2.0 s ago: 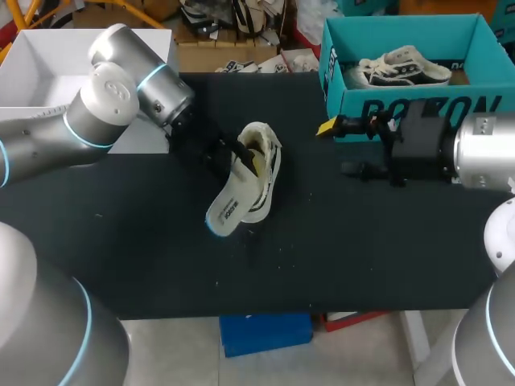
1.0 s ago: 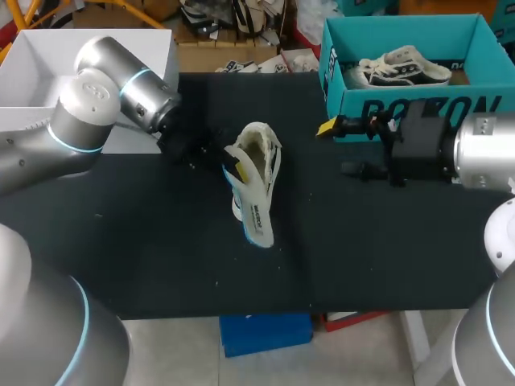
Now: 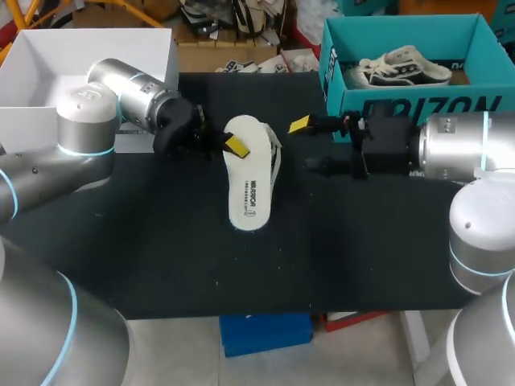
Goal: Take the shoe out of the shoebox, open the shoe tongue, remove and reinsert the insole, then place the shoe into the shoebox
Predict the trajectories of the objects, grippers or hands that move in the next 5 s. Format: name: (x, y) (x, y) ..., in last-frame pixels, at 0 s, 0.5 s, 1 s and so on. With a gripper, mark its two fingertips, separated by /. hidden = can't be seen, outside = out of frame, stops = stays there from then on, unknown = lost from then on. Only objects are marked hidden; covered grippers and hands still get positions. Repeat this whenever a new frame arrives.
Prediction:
white insole with blue underside: (249, 171) (257, 165) (266, 159) (267, 159) (268, 158) (270, 158) (272, 158) (273, 159) (273, 160) (273, 161) (269, 163)
robot's left gripper: (245, 156)/(245, 158) (257, 148)/(258, 149) (266, 142)/(266, 143) (246, 130)/(249, 153) (230, 149)/(234, 183) (232, 152)/(237, 183) (243, 145)/(248, 175) (248, 138)/(255, 167) (262, 146)/(267, 168) (270, 153)/(271, 159) (274, 154)/(274, 156)
robot's right gripper: (291, 130)/(303, 161) (272, 138)/(282, 163) (274, 151)/(275, 153) (274, 151)/(275, 152) (278, 149)/(278, 151) (278, 149)/(278, 151) (280, 150)/(280, 151) stops

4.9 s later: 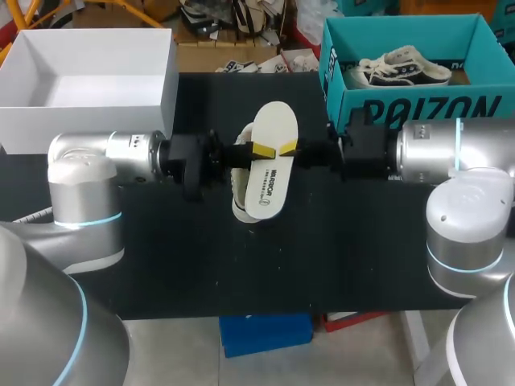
white insole with blue underside: (272, 160) (258, 173) (244, 186) (230, 199) (232, 197) (235, 194) (237, 192) (240, 191) (245, 186) (249, 179) (247, 181)
robot's left gripper: (274, 155)/(274, 157) (262, 161)/(262, 163) (240, 184)/(239, 186) (235, 198)/(234, 200) (230, 203)/(229, 205) (243, 196)/(241, 198) (241, 191)/(239, 193) (244, 191)/(242, 193) (249, 185)/(247, 187) (256, 176)/(254, 177) (261, 169)/(250, 177)
robot's right gripper: (280, 152)/(280, 154) (282, 141)/(294, 162) (298, 141)/(319, 171) (312, 150)/(338, 181) (319, 153)/(345, 185) stops

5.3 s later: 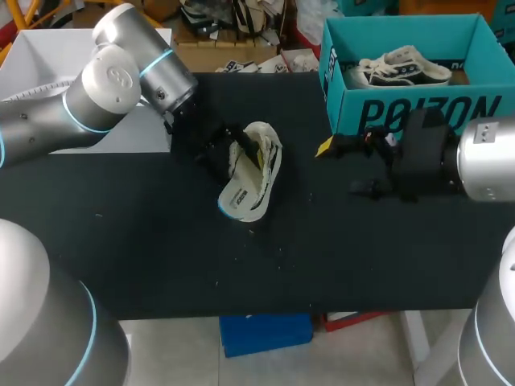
white insole with blue underside: (243, 185) (245, 185) (248, 182) (251, 179) (254, 175) (255, 174) (254, 175) (255, 175) (255, 173) (258, 169) (257, 175)
robot's left gripper: (261, 169)/(237, 186) (250, 184)/(237, 193) (243, 188)/(241, 189) (247, 183)/(245, 184) (254, 175)/(252, 177) (259, 173)/(251, 178) (257, 178)/(231, 196) (249, 189)/(240, 194) (247, 190)/(245, 190) (251, 182)/(249, 183) (250, 199)/(248, 200)

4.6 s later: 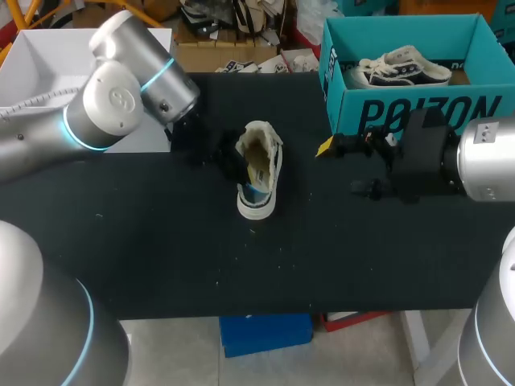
robot's left gripper: (252, 183)/(250, 184) (252, 198)/(246, 201) (254, 171)/(226, 185) (238, 189)/(233, 191) (241, 195)/(241, 195) (245, 196)/(245, 196) (247, 193)/(247, 193) (251, 200)/(251, 200) (253, 206)/(253, 206) (261, 191)/(259, 191) (243, 165)/(235, 167)

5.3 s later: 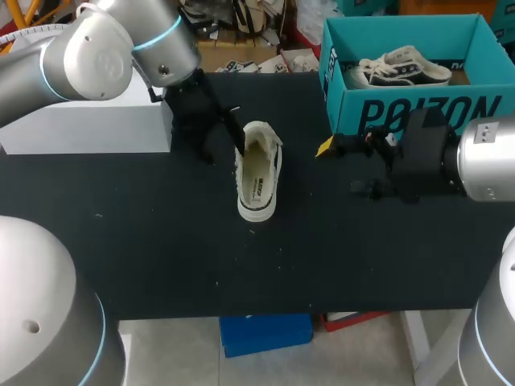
robot's left gripper: (243, 155)/(219, 163) (238, 135)/(223, 146) (241, 122)/(241, 122) (257, 135)/(257, 135) (252, 156)/(252, 156) (238, 140)/(237, 140) (238, 144)/(223, 150) (241, 151)/(229, 155) (243, 160)/(230, 163) (242, 168)/(233, 169) (244, 172)/(238, 173)

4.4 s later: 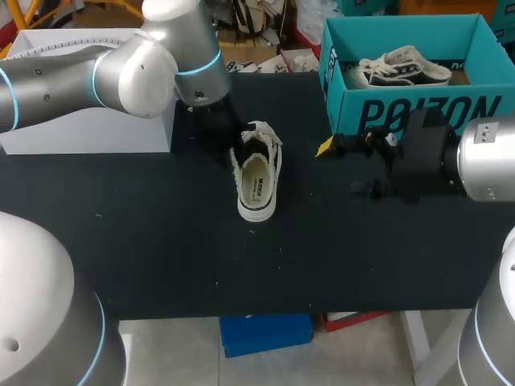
black and white canvas shoe: (258, 171) (258, 170) (258, 168) (260, 145) (241, 108) (177, 76) (103, 67) (76, 73) (69, 73) (64, 68) (68, 74)
white insole with blue underside: (257, 179) (257, 177) (257, 175) (260, 151) (244, 114) (182, 82) (110, 73) (84, 78) (79, 79) hidden hidden
robot's left gripper: (242, 166)/(232, 168) (244, 171)/(236, 172) (243, 170)/(242, 170) (246, 144)/(245, 144) (233, 107)/(232, 108) (162, 75)/(161, 76) (73, 76)/(73, 77) (62, 82)/(61, 83) (59, 83)/(58, 85) (63, 78)/(62, 79) (68, 84)/(68, 85)

